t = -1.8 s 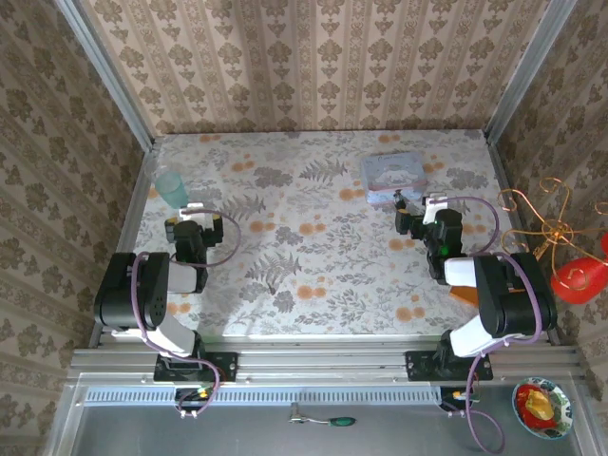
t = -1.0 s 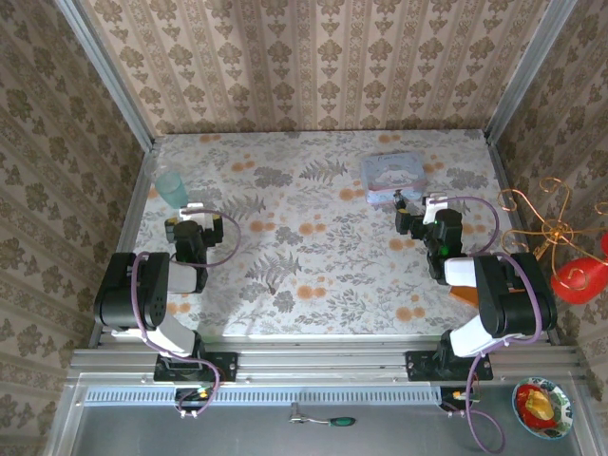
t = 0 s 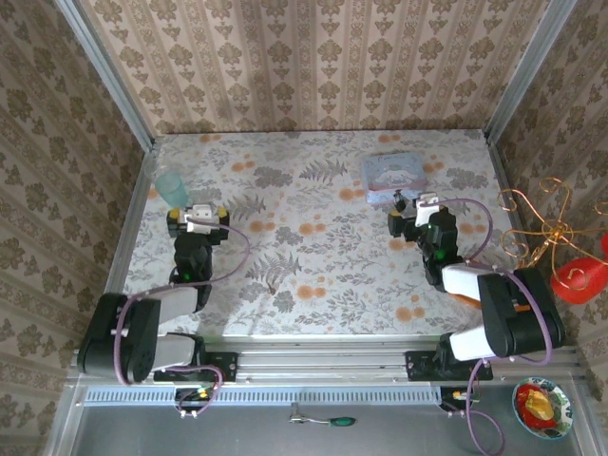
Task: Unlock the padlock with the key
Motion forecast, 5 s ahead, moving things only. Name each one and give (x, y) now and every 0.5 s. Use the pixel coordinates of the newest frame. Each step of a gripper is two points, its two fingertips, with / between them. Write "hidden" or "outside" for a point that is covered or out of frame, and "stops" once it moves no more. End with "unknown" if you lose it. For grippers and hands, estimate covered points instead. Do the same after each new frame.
robot's left gripper: (181, 208)/(217, 208) (168, 211)/(203, 200) (185, 238)/(217, 227) (194, 253)/(226, 245) (192, 254)/(224, 244) (189, 252)/(221, 243) (190, 252)/(221, 243) (190, 252)/(221, 243) (190, 251)/(221, 243) (192, 253)/(223, 244) (214, 253)/(241, 246)
robot's right gripper: (395, 212)/(428, 207) (358, 211)/(390, 196) (354, 196)/(388, 195) (299, 243)/(328, 238) (275, 284)/(288, 283) (271, 291)/(279, 291) (269, 291)/(276, 290) (268, 289)/(274, 289) (269, 287)/(270, 287) (273, 282)/(274, 282) (283, 272)/(283, 271)

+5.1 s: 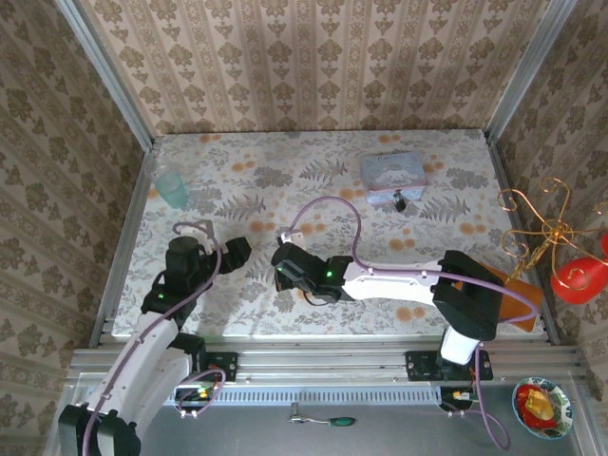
robot's left gripper: (222, 249)/(246, 242) (247, 254)/(262, 245) (256, 254)/(265, 249) (263, 250)/(265, 249) (263, 249)/(264, 249) (255, 247)/(255, 246) (259, 252)/(260, 251) (260, 252)/(261, 251) (260, 251)/(261, 250) (257, 251)/(262, 248) (240, 231)/(255, 223)
robot's right gripper: (282, 268)/(282, 268) (267, 263)/(268, 262) (263, 263)/(264, 262) (264, 263)/(264, 263) (264, 261)/(266, 261) (267, 275)/(278, 265) (262, 274)/(268, 263) (263, 265)/(268, 257) (265, 264)/(269, 259) (267, 262)/(268, 261) (285, 251)/(286, 251)

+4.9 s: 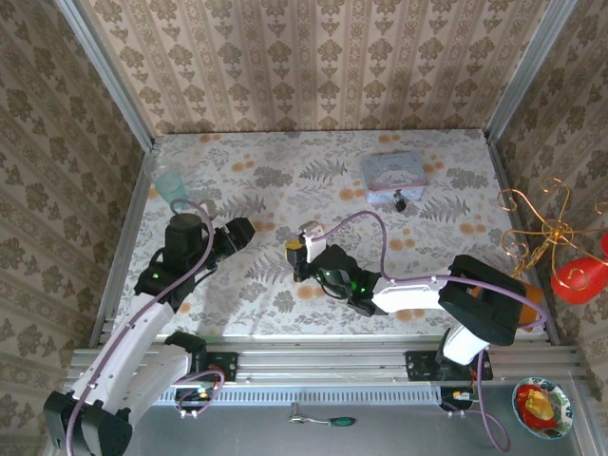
light blue tin box: (393, 178) (393, 178) (393, 178) (393, 178) (393, 178) (394, 177) (391, 177) (349, 187) (304, 215) (290, 234) (291, 237)
robot's left gripper: (236, 234)/(252, 225) (245, 230)/(260, 223) (292, 230)/(309, 226) (367, 221)/(383, 221) (386, 210)/(400, 209) (395, 204)/(407, 202) (395, 202)/(399, 201) (345, 207)/(348, 206) (296, 240)/(298, 239) (294, 271)/(301, 271) (278, 271)/(294, 272)
robot's right gripper: (287, 246)/(288, 245) (286, 250)/(287, 250) (342, 216)/(343, 216) (392, 215)/(393, 215) (404, 222)/(405, 222) (406, 228)/(407, 228) (408, 229)/(409, 228) (395, 234)/(396, 233) (359, 242)/(359, 242) (330, 269)/(330, 269) (326, 286)/(327, 286)

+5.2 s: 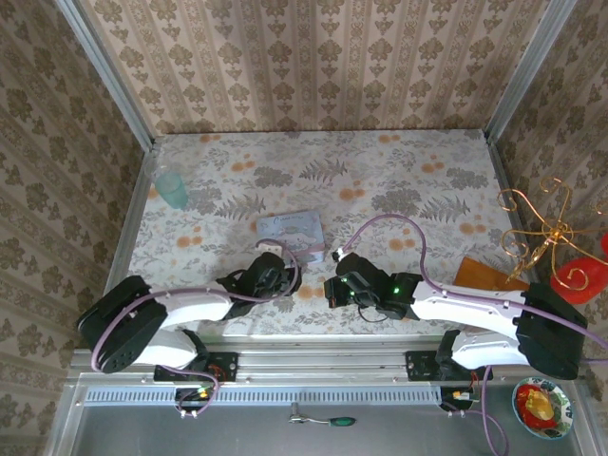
small metal key: hidden hidden hidden hidden hidden hidden hidden hidden (315, 261) (310, 254) (306, 250)
light blue tin box: (291, 237) (295, 231) (294, 232) (296, 232) (296, 231) (296, 229) (296, 226) (292, 226) (291, 224) (289, 222) (288, 219)
robot's left gripper: (281, 272)/(297, 273) (290, 262)/(306, 262) (290, 262)/(300, 262) (297, 259)/(302, 257) (291, 266)/(303, 263) (296, 256)/(312, 254) (298, 253)/(306, 252) (298, 254)/(302, 253) (299, 246)/(301, 244) (298, 246)/(300, 243) (297, 240)/(299, 237)
robot's right gripper: (327, 287)/(327, 287) (327, 288)/(327, 288) (333, 285)/(333, 285) (330, 279)/(331, 279) (330, 279)/(330, 279) (329, 279)/(330, 279) (329, 278)/(330, 278) (330, 275)/(330, 275) (318, 265)/(319, 266) (313, 258)/(314, 258) (309, 252)/(309, 252)

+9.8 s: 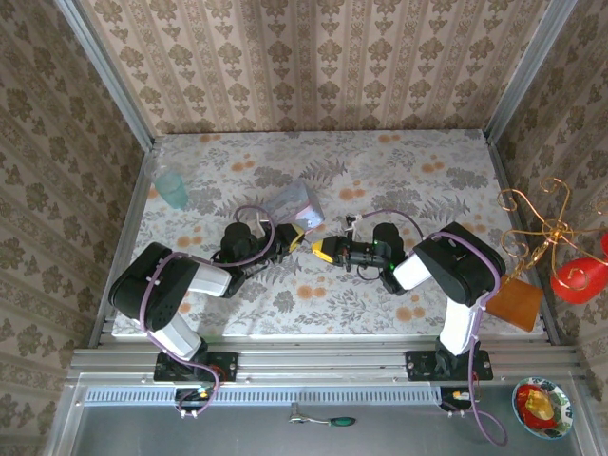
small metal key: (310, 243) (312, 244) (315, 243) (317, 243) (317, 243) (317, 242) (317, 243) (319, 249) (323, 254) (328, 256) (327, 261)
small black padlock: (300, 237) (301, 237) (304, 237) (307, 237) (307, 237) (308, 237) (307, 239) (307, 245) (305, 253) (303, 259) hidden
light blue tin box: (293, 208) (294, 209) (299, 208) (302, 207) (302, 207) (303, 207) (303, 209) (304, 216) (302, 223) stops
robot's left gripper: (303, 234)/(304, 231) (304, 235)/(305, 232) (308, 232)/(309, 230) (310, 234)/(311, 231) (311, 232)/(312, 230) (311, 233)/(313, 230) (311, 234)/(313, 232) (311, 244)/(313, 242) (304, 246)/(308, 244) (298, 258)/(304, 256) (289, 253)/(305, 252)
robot's right gripper: (315, 247)/(315, 247) (316, 248)/(316, 248) (319, 246)/(319, 246) (321, 247)/(322, 248) (322, 245)/(322, 246) (322, 245)/(322, 246) (323, 246)/(323, 247) (322, 251)/(322, 251) (327, 258)/(328, 258) (333, 261)/(333, 262) (331, 266)/(332, 266)

